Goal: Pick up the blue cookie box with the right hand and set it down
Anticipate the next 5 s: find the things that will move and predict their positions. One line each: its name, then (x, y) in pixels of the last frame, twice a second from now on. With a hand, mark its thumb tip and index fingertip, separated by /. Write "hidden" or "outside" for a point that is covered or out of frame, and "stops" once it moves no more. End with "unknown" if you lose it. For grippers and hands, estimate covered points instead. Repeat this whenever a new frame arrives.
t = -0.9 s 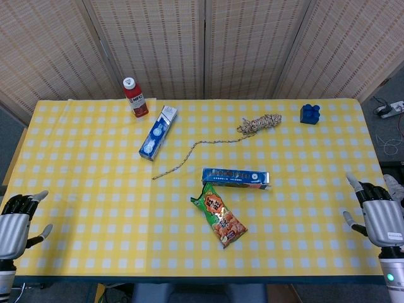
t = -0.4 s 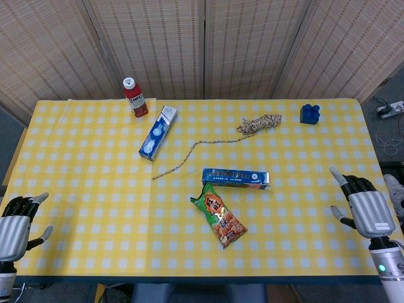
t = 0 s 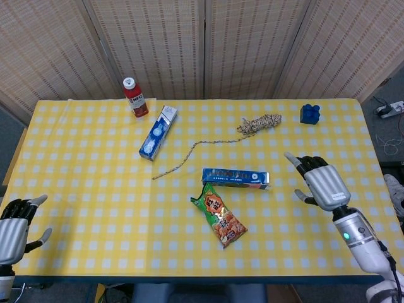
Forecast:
long blue cookie box: (235, 178) (235, 178) (235, 178) (235, 178) (236, 178) (235, 180) (225, 177) (208, 170) (208, 160) (226, 150) (218, 159)
right robot hand: (295, 191)/(285, 153) (252, 184)/(234, 151) (230, 187)/(208, 155) (220, 187)/(200, 160) (216, 187)/(200, 164) (217, 188)/(202, 166) (214, 186)/(197, 162) (207, 185)/(189, 154) (207, 168)/(195, 144) (230, 157)/(219, 129) (238, 160)/(225, 117)

